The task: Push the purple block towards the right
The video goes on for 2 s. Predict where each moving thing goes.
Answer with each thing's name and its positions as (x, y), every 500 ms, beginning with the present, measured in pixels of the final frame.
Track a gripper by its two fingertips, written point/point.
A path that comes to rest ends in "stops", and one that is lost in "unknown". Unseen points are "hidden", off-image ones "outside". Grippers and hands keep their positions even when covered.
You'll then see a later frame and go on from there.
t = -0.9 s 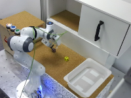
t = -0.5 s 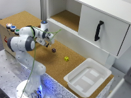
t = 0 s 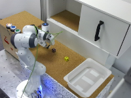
purple block: (54, 50) (54, 50) (54, 51) (57, 52) (60, 54)
gripper: (50, 45)/(46, 42) (50, 45)/(49, 45) (52, 47)/(52, 47) (56, 49)/(56, 49) (60, 51)/(60, 51)

